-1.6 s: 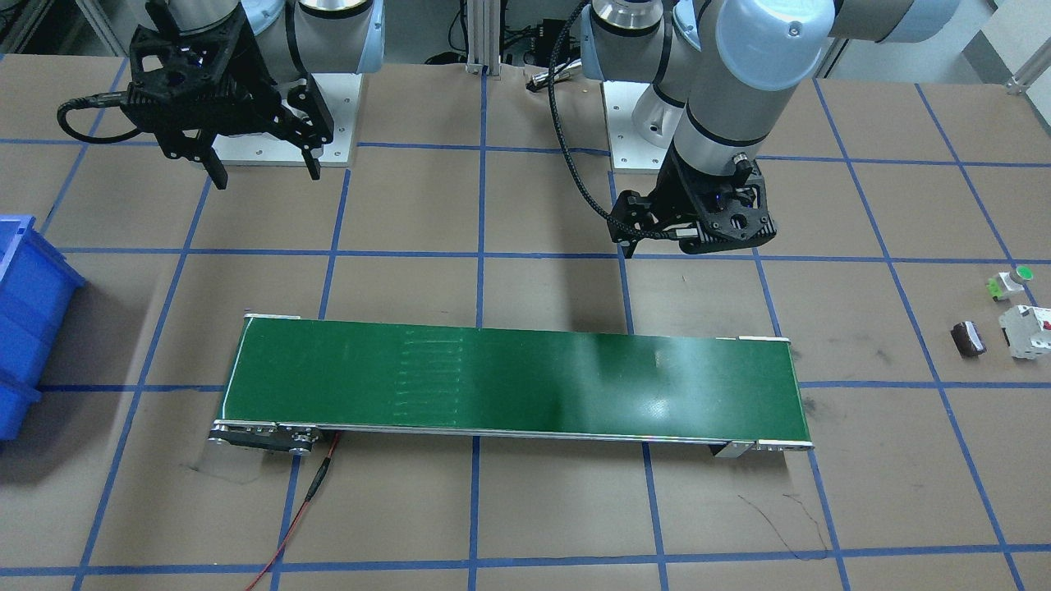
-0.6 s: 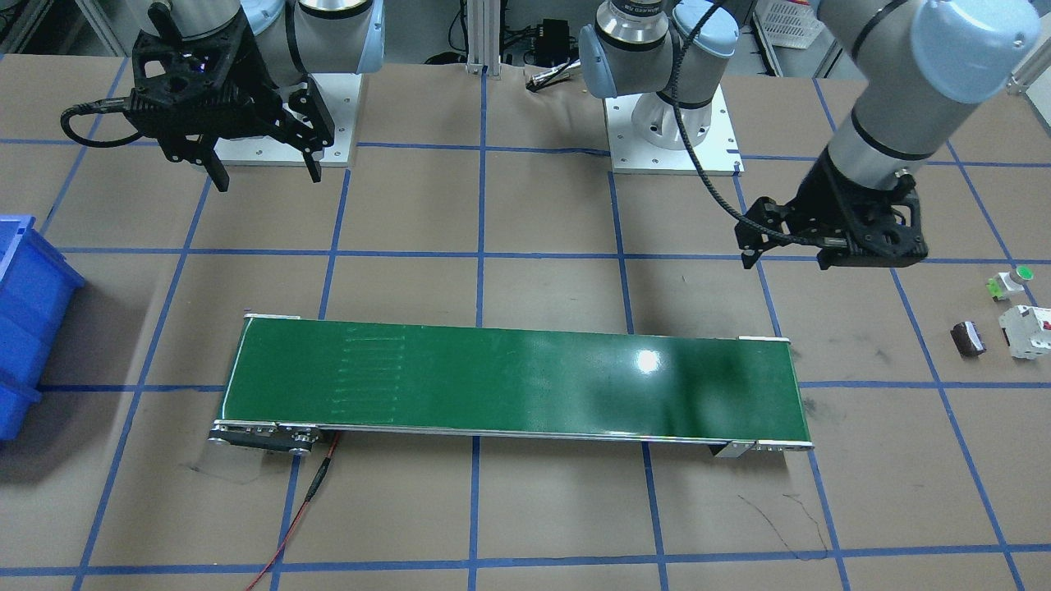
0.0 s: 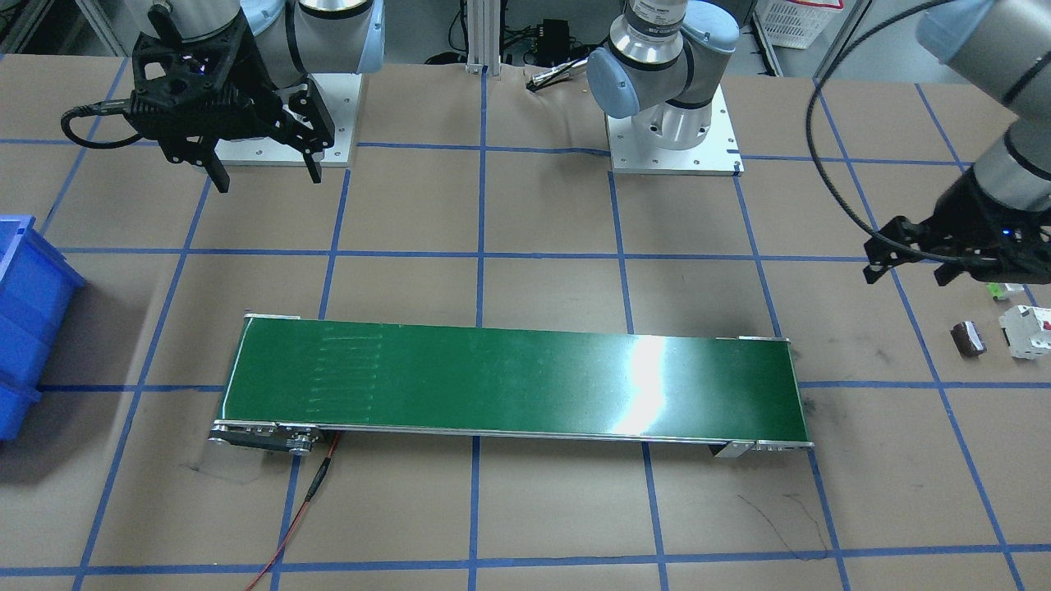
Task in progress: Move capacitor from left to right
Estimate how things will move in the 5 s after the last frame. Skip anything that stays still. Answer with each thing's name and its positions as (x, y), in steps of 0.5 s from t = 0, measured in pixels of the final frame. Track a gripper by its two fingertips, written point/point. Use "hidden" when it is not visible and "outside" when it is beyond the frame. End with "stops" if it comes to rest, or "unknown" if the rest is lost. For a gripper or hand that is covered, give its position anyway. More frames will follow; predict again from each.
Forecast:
small dark capacitor: (967, 338) (967, 338) (967, 338) (967, 338) (967, 338) (967, 338) (976, 335) (987, 330) (923, 349) (849, 371) (783, 389)
robot's left gripper: (981, 295)/(919, 297) (1016, 324)/(960, 328) (996, 335)/(947, 341) (989, 332)/(946, 337) (985, 330)/(944, 336) (977, 339)/(948, 344) (977, 333)/(959, 336) (986, 335)/(963, 335) (886, 371)/(860, 368) (809, 394)/(786, 391) (790, 400)/(769, 397)
robot's right gripper: (317, 182)/(232, 191) (318, 184)/(233, 193) (318, 186)/(234, 194) (319, 185)/(235, 195) (319, 185)/(235, 194) (319, 185)/(235, 194) (318, 184)/(234, 193) (320, 186)/(236, 195) (321, 204)/(239, 213) (334, 285)/(258, 293) (319, 351)/(245, 357)

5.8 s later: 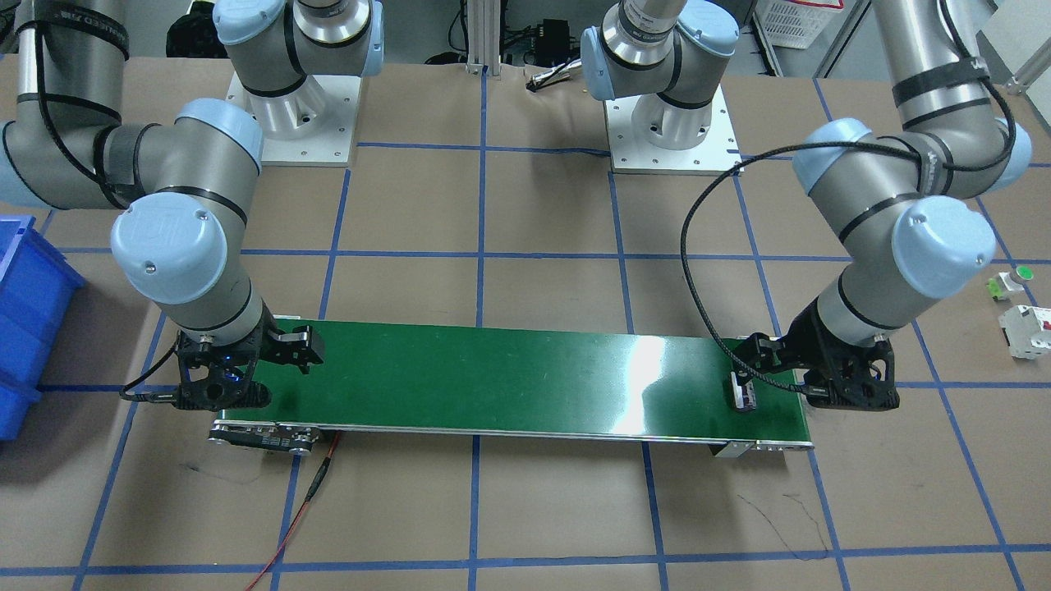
small dark capacitor: (742, 391) (709, 389) (683, 388) (660, 388) (627, 386) (592, 384) (558, 382) (527, 381) (497, 380) (462, 378) (428, 378)
robot's left gripper: (800, 383)/(741, 379) (805, 289)/(731, 286) (783, 250)/(708, 251) (740, 256)/(666, 253) stops
robot's right gripper: (305, 368)/(234, 370) (330, 374)/(269, 379) (342, 373)/(284, 382) stops

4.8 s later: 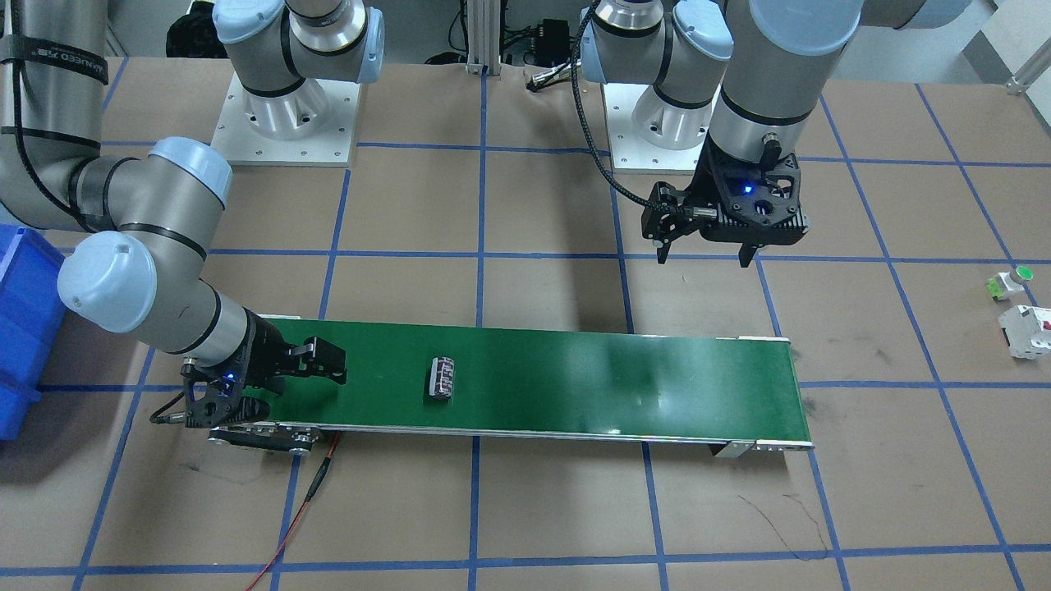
small dark capacitor: (440, 378) (412, 378) (381, 376) (351, 374) (335, 374) (315, 374) (287, 376) (192, 395) hidden hidden hidden
robot's right gripper: (345, 378)/(288, 388) (345, 379)/(288, 388) (346, 379)/(288, 388) (346, 379)/(288, 388) (344, 381)/(288, 390) (321, 390)/(292, 394) (309, 394)/(286, 397) (216, 425)/(189, 427) (20, 393)/outside outside outside

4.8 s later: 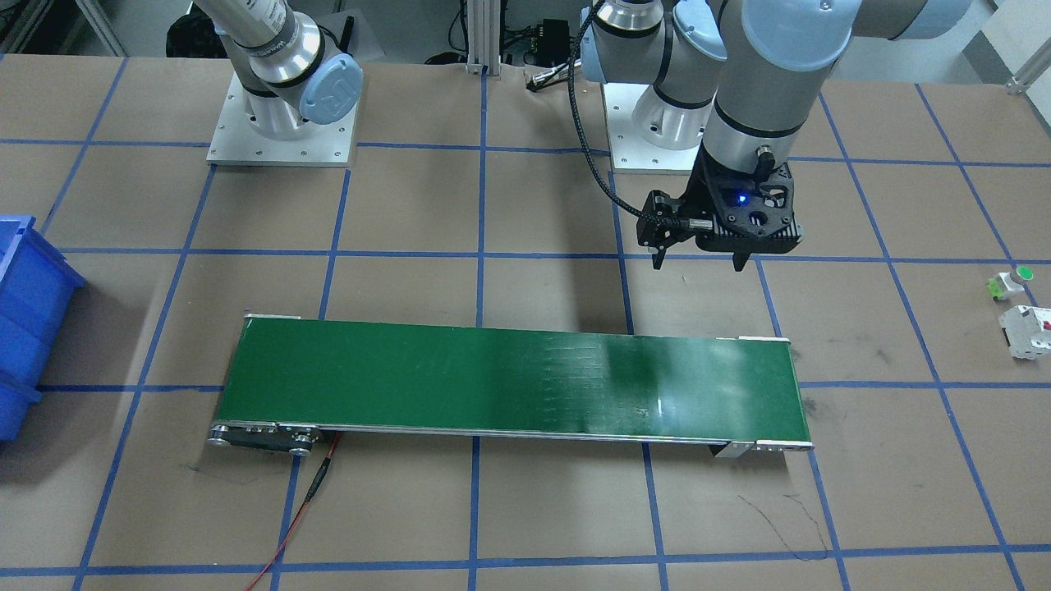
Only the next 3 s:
robot's right gripper: outside outside outside outside (169, 260)/(80, 272) (343, 242)/(261, 252) (359, 236)/(278, 246)

